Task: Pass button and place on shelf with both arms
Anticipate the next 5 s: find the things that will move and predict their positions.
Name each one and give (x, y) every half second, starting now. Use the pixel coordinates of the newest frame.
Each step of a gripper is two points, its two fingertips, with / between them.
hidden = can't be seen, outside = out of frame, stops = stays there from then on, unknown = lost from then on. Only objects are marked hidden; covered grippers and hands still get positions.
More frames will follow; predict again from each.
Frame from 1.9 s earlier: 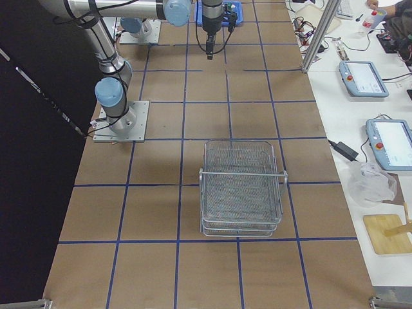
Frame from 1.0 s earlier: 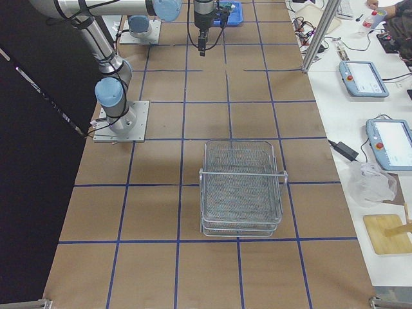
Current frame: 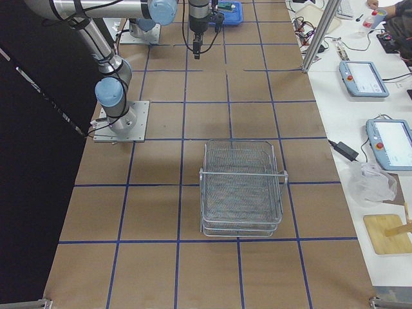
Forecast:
robot's left gripper: (217, 5)/(215, 11) (216, 11)/(214, 17) (215, 13)/(213, 19) (214, 15)/(214, 18) (220, 10)/(218, 13) (225, 10)/(221, 12) (228, 12)/(223, 12) (227, 15)/(220, 15) (221, 14)/(214, 15) stops
robot's right gripper: (200, 45)/(197, 58) (198, 47)/(195, 60) (199, 47)/(196, 60) (200, 47)/(196, 60) (200, 47)/(197, 60) (201, 47)/(197, 60) (204, 46)/(198, 59) (211, 40)/(201, 52) (217, 32)/(201, 44) (221, 28)/(204, 39) (223, 12)/(204, 20)

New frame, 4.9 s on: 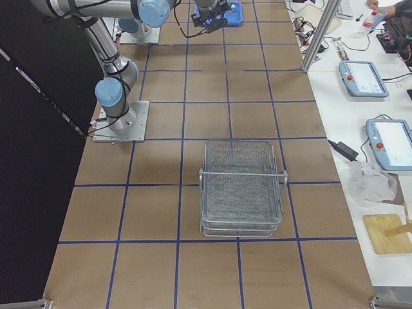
robot's right gripper: (222, 17)/(203, 26) (223, 8)/(204, 13) (222, 10)/(203, 13) (219, 10)/(201, 14) (220, 9)/(202, 11) (222, 12)/(203, 13) (221, 14)/(203, 15) stops

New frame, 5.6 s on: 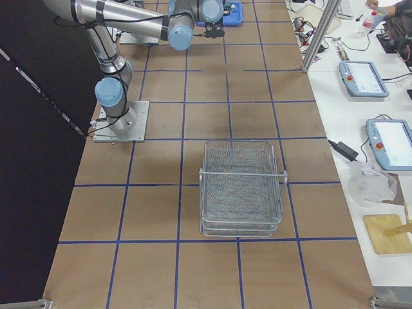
red push button: hidden hidden hidden hidden hidden hidden (228, 111) (237, 132) (238, 147) (229, 154) (225, 158)
robot's left gripper: (220, 17)/(212, 18) (220, 17)/(212, 18) (224, 14)/(207, 16) (226, 14)/(209, 17) (233, 6)/(219, 11) outside/(228, 3) outside outside outside stops
robot's right gripper: (219, 14)/(210, 15) (219, 14)/(211, 14) (220, 13)/(212, 14) (223, 20)/(215, 21) (229, 37)/(221, 40) (229, 69)/(223, 75) (226, 104)/(220, 110) (234, 127)/(230, 133) (241, 139)/(236, 146) (241, 136)/(231, 150) (238, 127)/(225, 142)

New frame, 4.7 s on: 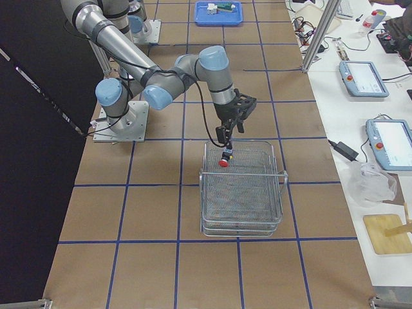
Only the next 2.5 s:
robot's right gripper: (241, 134)/(229, 149) (233, 117)/(218, 131) (223, 94)/(205, 106) (214, 64)/(202, 77) (204, 48)/(200, 61) (201, 50)/(199, 62)

